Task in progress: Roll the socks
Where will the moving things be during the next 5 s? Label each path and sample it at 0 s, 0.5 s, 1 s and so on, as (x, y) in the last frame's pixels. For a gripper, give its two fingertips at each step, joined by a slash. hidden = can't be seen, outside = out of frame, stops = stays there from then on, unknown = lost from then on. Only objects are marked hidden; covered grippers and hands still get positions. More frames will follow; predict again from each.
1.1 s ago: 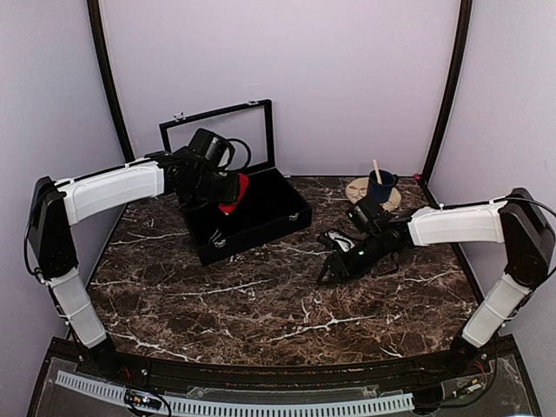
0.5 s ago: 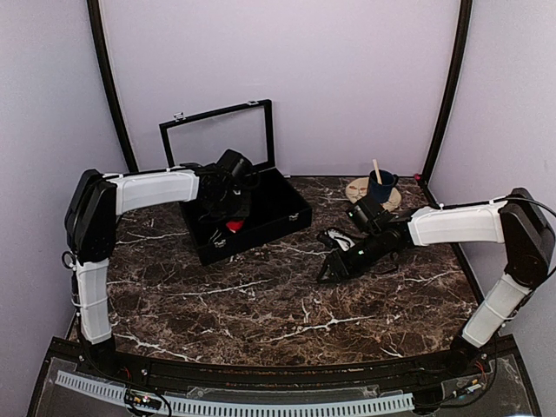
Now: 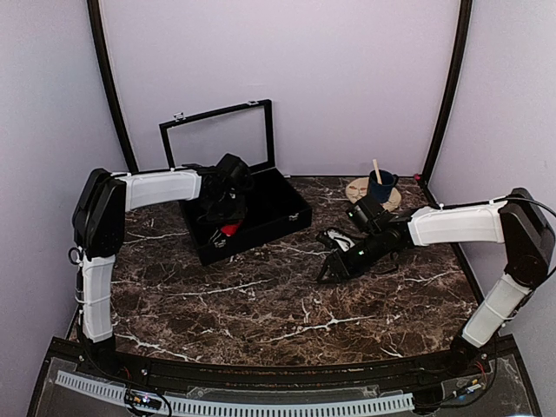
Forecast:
robot's left gripper: (232, 220)/(235, 220) (233, 222)/(236, 221) (236, 234)/(238, 234) (237, 236)/(239, 235) (235, 237)/(238, 237) (232, 237)/(241, 237) (234, 233)/(246, 233) (241, 221)/(253, 222) (203, 206)/(217, 206) (135, 198)/(150, 194) (133, 208)/(149, 206)
robot's right gripper: (318, 281)/(330, 278) (316, 281)/(328, 278) (314, 281)/(326, 279) (314, 281)/(326, 279) (314, 282)/(325, 279) (312, 280)/(323, 277) (311, 279)/(323, 276) (311, 275)/(323, 273) (310, 254)/(323, 250) (347, 202)/(365, 200) (397, 195)/(422, 197)

